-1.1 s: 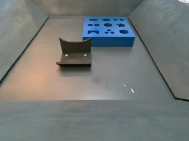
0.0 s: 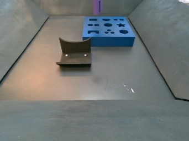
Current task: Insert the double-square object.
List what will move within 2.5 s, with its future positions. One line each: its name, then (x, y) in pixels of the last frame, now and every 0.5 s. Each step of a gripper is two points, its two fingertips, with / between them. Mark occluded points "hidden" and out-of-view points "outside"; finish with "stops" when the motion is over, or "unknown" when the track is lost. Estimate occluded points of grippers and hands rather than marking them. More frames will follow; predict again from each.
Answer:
purple double-square peg: (97, 4) (97, 5) (97, 6) (95, 9) (93, 13) (94, 21)
robot gripper: outside outside outside outside (92, 9)/(93, 7) (93, 20)/(94, 17)

